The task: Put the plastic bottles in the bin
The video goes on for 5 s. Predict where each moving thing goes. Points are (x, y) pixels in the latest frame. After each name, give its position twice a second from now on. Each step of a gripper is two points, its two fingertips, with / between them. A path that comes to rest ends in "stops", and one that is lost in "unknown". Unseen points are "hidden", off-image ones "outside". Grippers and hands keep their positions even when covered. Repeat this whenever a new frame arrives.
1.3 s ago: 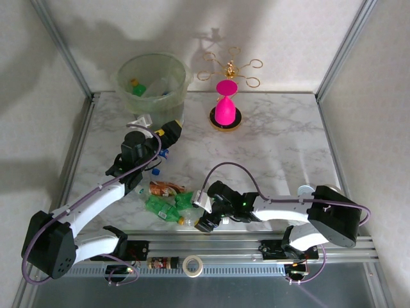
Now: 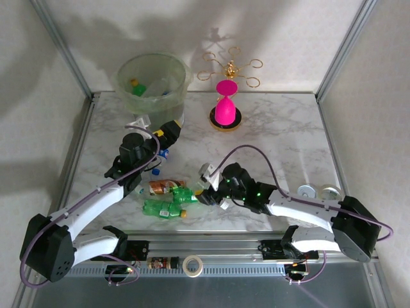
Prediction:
clear bottle with blue label and white cap: (215, 192) (215, 176) (215, 161) (211, 144) (193, 120) (176, 95) (157, 72) (147, 68) (153, 79) (161, 82) (165, 83)
robot's left gripper: (163, 131)/(177, 123) (178, 135)/(190, 129) (196, 142)/(207, 137) (204, 143)/(213, 140) (206, 142)/(214, 139) (185, 109)/(195, 106) (145, 58)/(157, 53) (134, 59)/(146, 53) (136, 69)/(152, 60) (131, 62)/(150, 51) (132, 75)/(149, 67)
robot's right gripper: (195, 193)/(202, 181) (200, 159)/(210, 151) (200, 153)/(210, 145) (200, 152)/(209, 143) (199, 153)/(212, 142) (205, 159)/(223, 144) (210, 160)/(229, 147) (214, 161)/(233, 150) (216, 162)/(236, 151) (215, 164)/(235, 153) (206, 164)/(224, 152)

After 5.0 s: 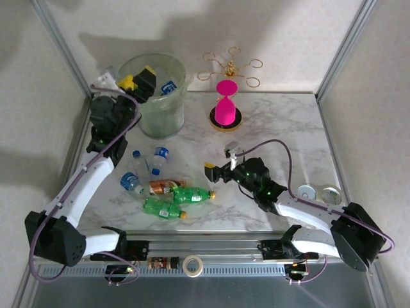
green bottle with yellow cap: (193, 195) (193, 195) (193, 195) (193, 195) (194, 190) (195, 185) (197, 178) (203, 164) (209, 151) (206, 139) (195, 128)
robot's left gripper: (133, 76)/(149, 68) (142, 119)/(157, 112) (137, 138)/(150, 127) (136, 141)/(147, 129) (138, 141)/(149, 129) (140, 140)/(151, 128) (146, 133)/(157, 123) (161, 128)/(173, 122) (189, 135)/(201, 135) (206, 137)/(217, 138) (209, 137)/(217, 138)
robot's right gripper: (206, 164)/(224, 151) (195, 170)/(210, 154) (181, 194)/(190, 174) (183, 203)/(190, 184) (186, 203)/(191, 187) (188, 199)/(192, 187) (192, 182)/(198, 170) (201, 161)/(211, 151) (204, 153)/(214, 145) stops

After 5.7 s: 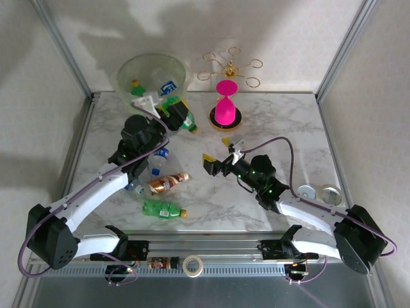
green bottle with yellow cap: (179, 114) (153, 71) (147, 70) (151, 82) stops
brown bottle: (167, 183) (167, 183) (167, 183) (167, 183) (167, 183) (167, 183) (167, 183) (167, 183) (166, 183) (171, 177) (178, 170)
robot's left gripper: (174, 102)/(184, 101) (142, 56)/(155, 52) (137, 57)/(150, 51) (136, 65)/(156, 55) (125, 75)/(142, 64) (135, 127)/(150, 117) (133, 142)/(146, 130) (133, 146)/(146, 134) stops
robot's right gripper: (204, 155)/(222, 141) (204, 160)/(223, 149) (205, 159)/(224, 149) (206, 159)/(225, 150) (199, 161)/(218, 153) (176, 175)/(190, 159) (173, 188)/(180, 168) (170, 189)/(173, 169) (172, 188)/(174, 174) (180, 188)/(182, 179) (187, 187)/(189, 180)

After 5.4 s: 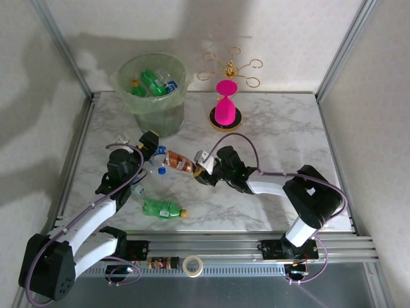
brown bottle: (183, 164) (183, 158) (182, 153) (181, 148) (177, 139) (166, 102) (158, 78) (156, 71) (155, 74) (168, 76) (170, 76)
robot's left gripper: (143, 145)/(154, 133) (162, 148)/(172, 137) (173, 147)/(183, 136) (178, 144)/(184, 138) (173, 139)/(179, 133) (160, 98)/(167, 93) (146, 48)/(157, 43) (147, 63)/(158, 58) (141, 68)/(159, 59) (133, 61)/(154, 50) (111, 87)/(133, 74)
robot's right gripper: (194, 175)/(198, 168) (194, 165)/(198, 160) (190, 162)/(195, 157) (189, 164)/(194, 158) (188, 165)/(200, 151) (194, 164)/(210, 149) (197, 166)/(213, 152) (203, 163)/(220, 150) (206, 161)/(224, 150) stops

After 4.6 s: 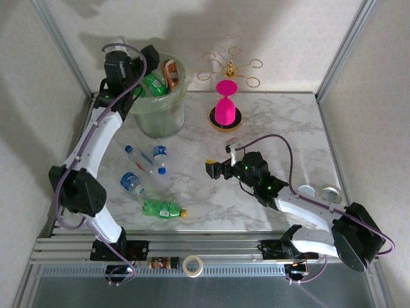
clear bottle with blue label and white cap: (129, 180) (129, 180) (129, 180) (129, 180) (128, 180) (128, 180) (119, 167) (110, 126) (122, 88) (144, 70) (154, 85)
robot's left gripper: (130, 61)/(151, 49) (107, 97)/(129, 85) (111, 161)/(130, 146) (113, 190)/(129, 173) (118, 189)/(133, 173) (122, 185)/(131, 175) (118, 177)/(127, 167) (107, 131)/(117, 121) (121, 84)/(132, 76) (142, 76)/(153, 69) (141, 76)/(160, 66)
robot's right gripper: (207, 161)/(226, 150) (207, 161)/(226, 152) (206, 163)/(224, 154) (206, 163)/(225, 154) (206, 163)/(225, 155) (206, 162)/(225, 155) (207, 161)/(225, 153) (206, 165)/(223, 155) (203, 171)/(218, 159) stops

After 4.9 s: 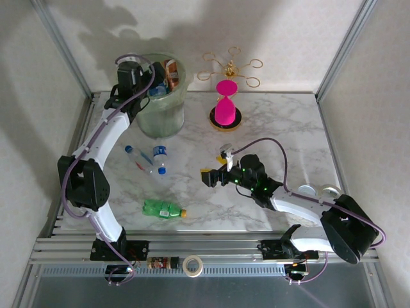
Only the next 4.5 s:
green bottle with yellow cap: (163, 209) (163, 209) (163, 209) (163, 210) (165, 207) (170, 200) (189, 160) (191, 153) (190, 150) (179, 120)
robot's left gripper: (142, 77)/(159, 67) (131, 82)/(152, 71) (117, 130)/(136, 117) (119, 149)/(135, 135) (119, 153)/(134, 138) (125, 150)/(138, 136) (157, 147)/(167, 136) (183, 148)/(193, 140) (187, 147)/(194, 142) (174, 120)/(182, 114)
robot's right gripper: (201, 171)/(216, 159) (199, 170)/(214, 159) (175, 194)/(187, 177) (157, 218)/(166, 197) (159, 219)/(164, 204) (166, 204)/(172, 193) (185, 162)/(193, 155) (186, 157)/(194, 150) (186, 157)/(195, 150) (195, 161)/(211, 147)

